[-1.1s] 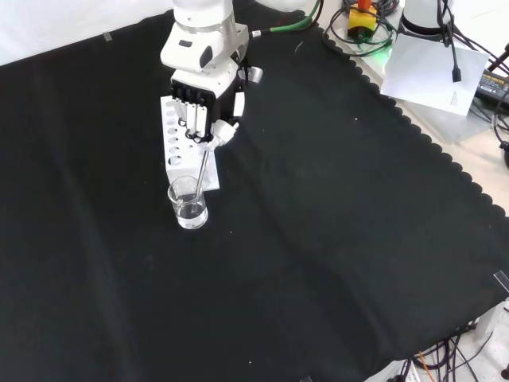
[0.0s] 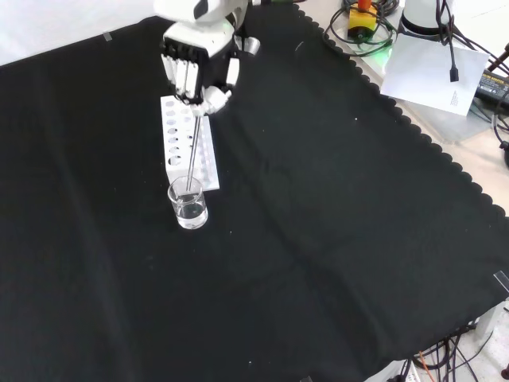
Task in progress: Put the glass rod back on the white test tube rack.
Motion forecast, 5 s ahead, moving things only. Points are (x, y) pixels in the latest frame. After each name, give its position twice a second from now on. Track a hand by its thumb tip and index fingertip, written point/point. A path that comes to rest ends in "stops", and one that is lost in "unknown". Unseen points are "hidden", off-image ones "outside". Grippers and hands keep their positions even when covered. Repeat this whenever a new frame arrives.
glass rod: (194, 143) (181, 108) (174, 64) (176, 47) (188, 53) (197, 55) (194, 61) (186, 64) (188, 66) (189, 71) (187, 80)
white five-fingered robot hand: (202, 110)/(195, 111) (192, 65)/(183, 65) (183, 28)/(173, 26) (186, 12)/(176, 10) (198, 20)/(188, 18) (205, 23)/(196, 21) (202, 32)/(192, 30) (193, 38)/(183, 37) (195, 39)/(185, 38) (195, 45)/(184, 45) (193, 55)/(183, 55)

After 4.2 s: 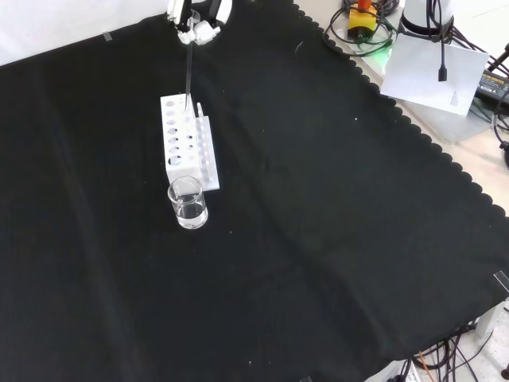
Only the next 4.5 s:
glass rod: (189, 66) (188, 75) (187, 84) (185, 92) (182, 96) (181, 98) (179, 100) (179, 101) (182, 103) (185, 105)
white five-fingered robot hand: (196, 40)/(185, 39) (194, 49)/(184, 49) (192, 59)/(182, 59) (189, 67)/(179, 68) (186, 72)/(176, 73) (183, 74)/(173, 76) (180, 76)/(169, 77) (179, 76)/(165, 78) (180, 74)/(159, 79) (181, 72)/(153, 80)

